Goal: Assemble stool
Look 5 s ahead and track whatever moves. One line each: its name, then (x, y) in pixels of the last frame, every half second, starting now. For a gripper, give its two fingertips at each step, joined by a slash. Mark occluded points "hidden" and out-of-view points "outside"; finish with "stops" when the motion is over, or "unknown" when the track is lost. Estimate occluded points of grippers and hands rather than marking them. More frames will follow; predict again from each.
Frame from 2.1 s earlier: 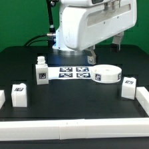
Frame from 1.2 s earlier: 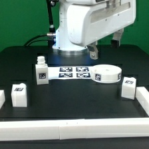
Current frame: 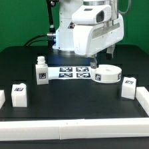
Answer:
round white stool seat: (106, 74) (106, 74) (106, 74) (111, 75) (91, 69) (89, 71) (93, 77) (100, 83) (115, 98) (119, 104) (128, 110)
gripper: (96, 68)/(108, 61) (94, 73)/(106, 67) (91, 79)/(104, 72) (95, 77)/(101, 74) (80, 71)/(80, 71) (74, 70)/(75, 69) (76, 79)/(77, 79) (81, 82)/(82, 82) (93, 96)/(94, 96) (97, 105)/(98, 105) (106, 111)/(107, 111)

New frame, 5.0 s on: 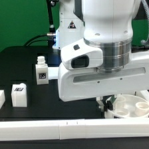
white stool leg: (129, 88) (129, 88) (129, 88) (129, 88) (129, 88) (128, 88) (124, 86) (109, 79) (105, 80) stops
gripper: (106, 111)/(107, 111) (100, 112)/(112, 110) (101, 78)/(130, 77) (111, 76)/(139, 76) (117, 80)/(141, 82) (116, 87)/(140, 88) (121, 87)/(133, 88) (101, 78)/(111, 78) (97, 80)/(112, 79) (92, 75)/(115, 74) (94, 76)/(117, 76)

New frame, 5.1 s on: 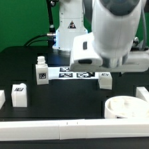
white stool leg: (105, 80) (105, 80) hidden hidden (111, 66) (112, 63) (120, 61) (134, 65) (140, 70) (138, 75) (137, 79)
gripper: (95, 76)/(117, 76) (95, 77)/(118, 78) (95, 80)/(117, 82) (100, 81)/(111, 82) (104, 67)/(116, 67) (105, 57)/(119, 56) (111, 59)/(125, 58) (118, 60)/(133, 58) (134, 60)/outside (129, 67)/(143, 67) (131, 69)/(144, 69)

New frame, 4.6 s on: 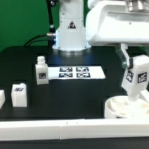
white stool leg: (137, 76) (137, 80) (131, 85) (130, 86) (129, 89) (128, 93) (127, 95) stops
gripper: (131, 68)/(145, 68) (132, 70)/(145, 70) (127, 77)/(139, 77) (125, 77)/(137, 77) (127, 81)/(139, 81) (124, 84)/(136, 84) (123, 89)/(135, 89) (118, 90)/(139, 89) (120, 84)/(148, 81) (120, 84)/(147, 80) (128, 86)/(140, 77)

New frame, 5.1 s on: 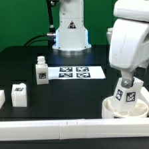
round white stool seat: (125, 111) (122, 111) (119, 112) (119, 112) (119, 112) (119, 112) (114, 111) (113, 111) (118, 111) (121, 111) (126, 111)
white stool leg: (127, 95) (124, 96) (121, 96) (121, 96) (121, 96) (121, 96) (119, 97) (119, 98) (120, 99) (123, 99) (128, 99)
gripper: (128, 87)/(139, 77) (141, 90)/(129, 78) (143, 87)/(128, 76) (135, 83)/(122, 72) (123, 94)/(113, 81) (118, 91)/(116, 84) (111, 89)/(120, 86) (109, 88)/(123, 87) (113, 88)/(130, 90) (120, 88)/(133, 93) (131, 88)/(135, 94)

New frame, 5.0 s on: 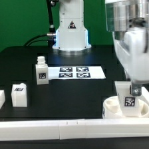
white stool leg: (128, 99) (130, 99) (131, 98) (131, 98) (131, 98) (132, 98) (134, 98) (135, 99) (136, 98) (142, 98) (143, 98)
gripper: (131, 88)/(135, 94) (140, 89)/(138, 96) (131, 78)/outside (127, 76)/outside (119, 80)/outside (123, 96)/(145, 89) (124, 99)/(141, 94) (126, 97)/(143, 97) (128, 96)/(144, 99) (141, 95)/outside (148, 94)/outside

